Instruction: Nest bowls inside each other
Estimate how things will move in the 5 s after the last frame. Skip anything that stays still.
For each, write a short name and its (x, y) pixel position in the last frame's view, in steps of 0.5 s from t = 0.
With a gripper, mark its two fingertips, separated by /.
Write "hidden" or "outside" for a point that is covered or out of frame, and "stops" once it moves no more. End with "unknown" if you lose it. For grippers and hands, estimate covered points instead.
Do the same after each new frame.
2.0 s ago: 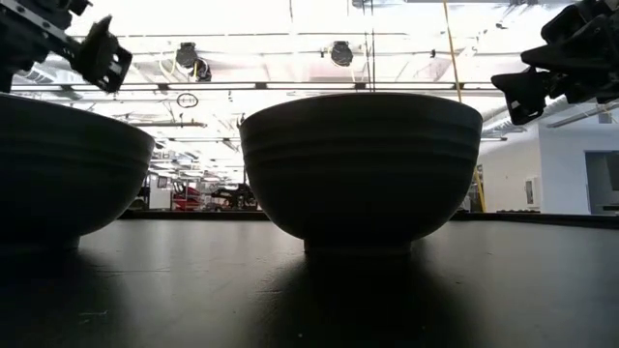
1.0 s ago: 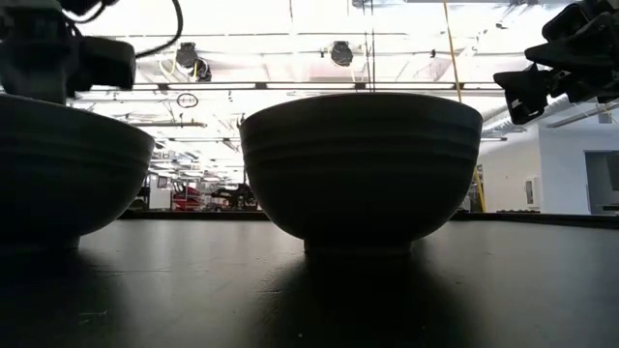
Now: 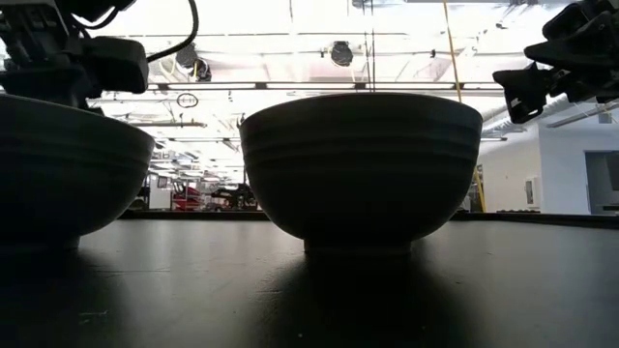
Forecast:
dark green ribbed bowl: (29, 172) (45, 127) (150, 23) (276, 22) (338, 37) (359, 59) (364, 84) (370, 100) (373, 120) (376, 122) (394, 108)
left gripper: (46, 147)/(35, 147) (58, 95)/(46, 95) (126, 0)/(116, 0) (240, 6)/(232, 8) (301, 26)/(293, 28) (324, 50)/(317, 52) (332, 75)/(324, 77) (339, 91)/(331, 93) (345, 108)/(337, 109) (349, 111)/(342, 113) (362, 105)/(354, 107)

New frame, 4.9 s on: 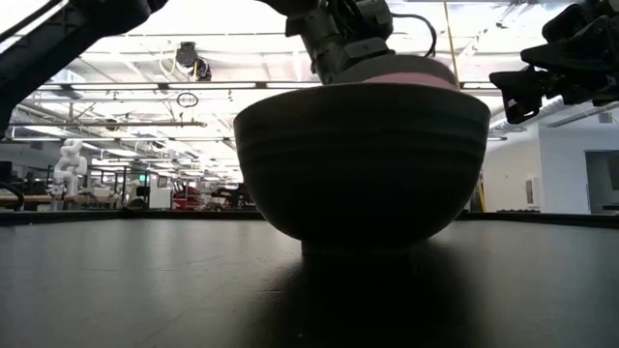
dark green ribbed bowl: (361, 167) (360, 165) (355, 160) (353, 159) (353, 159) (353, 159) (352, 158) (350, 156) (348, 155) (343, 152) (337, 146)
left gripper: (362, 106)/(354, 108) (365, 99)/(356, 101) (368, 91)/(356, 93) (375, 83)/(352, 85) (373, 53)/(358, 56) (324, 28)/(312, 36) (291, 14)/(282, 26) (284, 17)/(275, 29) (276, 20)/(268, 33) (274, 13)/(266, 29) (272, 7)/(266, 23)
right gripper: (488, 77)/(520, 56) (488, 77)/(520, 56) (488, 77)/(520, 56) (488, 77)/(520, 56) (487, 77)/(519, 54) (469, 70)/(493, 46) (452, 65)/(469, 40) (436, 63)/(450, 37) (419, 60)/(430, 34) (418, 61)/(429, 39) (423, 58)/(435, 39)

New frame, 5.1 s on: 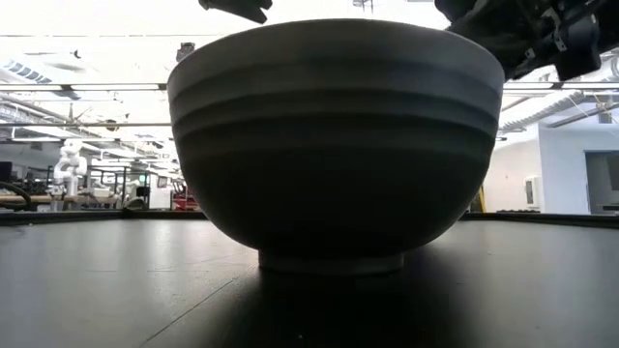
left gripper: (272, 6)/(266, 22) (270, 14)/(263, 29) (266, 21)/(258, 35) (262, 10)/(257, 24) (235, 3)/(235, 15) (176, 11)/(185, 24) (140, 28)/(155, 48) (135, 30)/(152, 51) stops
right gripper: (426, 56)/(437, 37) (397, 25)/(408, 9) (373, 18)/(390, 8) (373, 18)/(387, 4) (379, 11)/(392, 1) (407, 0)/(430, 0) (437, 0)/(474, 0) outside outside (432, 9)/(544, 6) (431, 53)/(536, 54)

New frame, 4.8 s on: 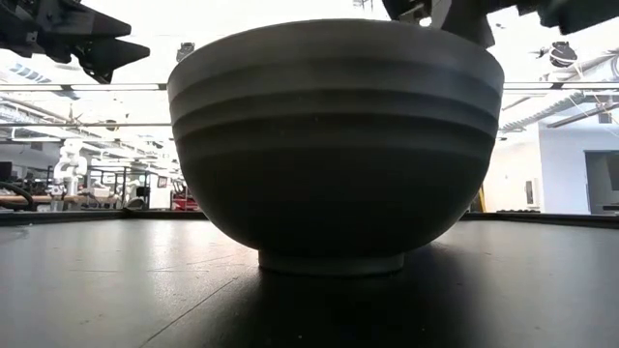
dark green ribbed bowl: (336, 144) (336, 144) (348, 152) (354, 98) (360, 45) (369, 9) (390, 47) (411, 58) (433, 28) (416, 51) (398, 75)
right gripper: (435, 37)/(551, 25) (426, 77)/(513, 97) (443, 95)/(463, 99) outside outside outside outside (429, 34)/(433, 30) (462, 4)/(470, 0) (443, 22)/(449, 18) (423, 41)/(427, 37)

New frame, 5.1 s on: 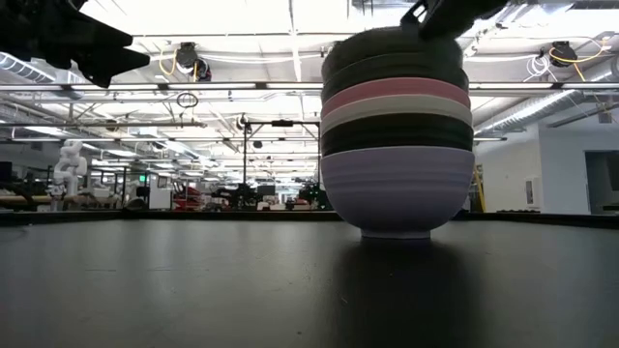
dark green ribbed bowl: (396, 103) (392, 108) (388, 112) stops
dark green ribbed bowl: (395, 79) (391, 88) (387, 97) (385, 102) stops
pink bowl: (397, 128) (393, 132) (388, 136) stops
cream bowl: (397, 143) (393, 146) (388, 150) stops
dark green ribbed bowl: (398, 160) (393, 163) (389, 165) stops
lavender bowl: (398, 191) (393, 192) (389, 193) stops
left gripper: (133, 40)/(151, 60) (131, 40)/(150, 60) (130, 40)/(149, 61) (130, 41)/(149, 61) (130, 41)/(149, 61) (133, 41)/(150, 59) (141, 41)/(153, 55) (140, 45)/(152, 58) (131, 56)/(145, 68) (134, 77)/(143, 85) (143, 99)/(148, 103)
right gripper: (419, 44)/(423, 41) (412, 54)/(415, 51) (404, 64)/(408, 61) (400, 69)/(403, 66) (398, 69)/(403, 67) (409, 63)/(416, 62) (439, 52)/(444, 49) (465, 52)/(469, 48) (486, 63)/(491, 60) (480, 88)/(482, 84) (469, 104)/(471, 100)

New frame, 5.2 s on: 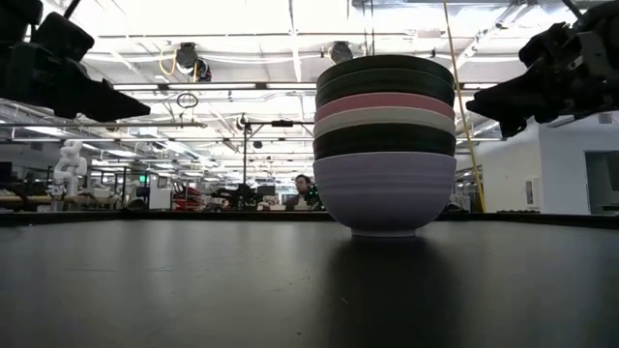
left gripper: (147, 107)/(151, 111) (156, 110)/(159, 115) (162, 100)/(164, 105) (162, 107)/(164, 112) (162, 112)/(164, 117) stops

